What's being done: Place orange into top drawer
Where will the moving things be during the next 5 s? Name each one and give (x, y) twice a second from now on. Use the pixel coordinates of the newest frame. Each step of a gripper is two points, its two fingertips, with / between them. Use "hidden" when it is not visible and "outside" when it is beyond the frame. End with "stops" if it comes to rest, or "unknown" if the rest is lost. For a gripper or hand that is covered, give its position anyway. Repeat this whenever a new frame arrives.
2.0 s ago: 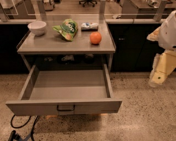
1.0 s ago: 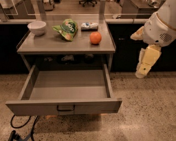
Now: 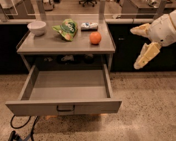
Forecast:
robot gripper: (136, 67)/(131, 31) (130, 55)/(128, 23) (123, 48)/(126, 18) (116, 41)/(123, 14) (110, 34)/(121, 11) (107, 33)/(119, 12) (104, 34)/(114, 17) (101, 43)/(111, 26) (99, 46)/(109, 29) (97, 46)/(107, 30) (94, 45)/(104, 30)

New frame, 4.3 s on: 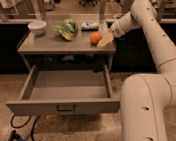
orange: (96, 38) (96, 38) (96, 38) (96, 38) (96, 38) (99, 35) (107, 29) (111, 25) (107, 31) (101, 55) (97, 67)
robot gripper: (98, 46)/(108, 30) (95, 45)/(105, 30) (92, 44)/(101, 30) (90, 43)/(97, 32) (91, 42)/(95, 34) (94, 41)/(98, 32) (101, 35)/(105, 26) (105, 32)/(108, 22) (101, 38)/(104, 28) (96, 62)/(98, 52) (92, 75)/(95, 64)

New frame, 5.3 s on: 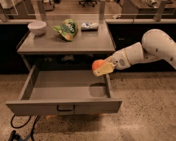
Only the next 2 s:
orange: (100, 67) (94, 75) (89, 81) (87, 84) (87, 84)
robot gripper: (94, 74)/(97, 64) (89, 81)/(92, 72) (85, 87)/(87, 78) (82, 90)/(85, 81) (82, 90)/(85, 81)

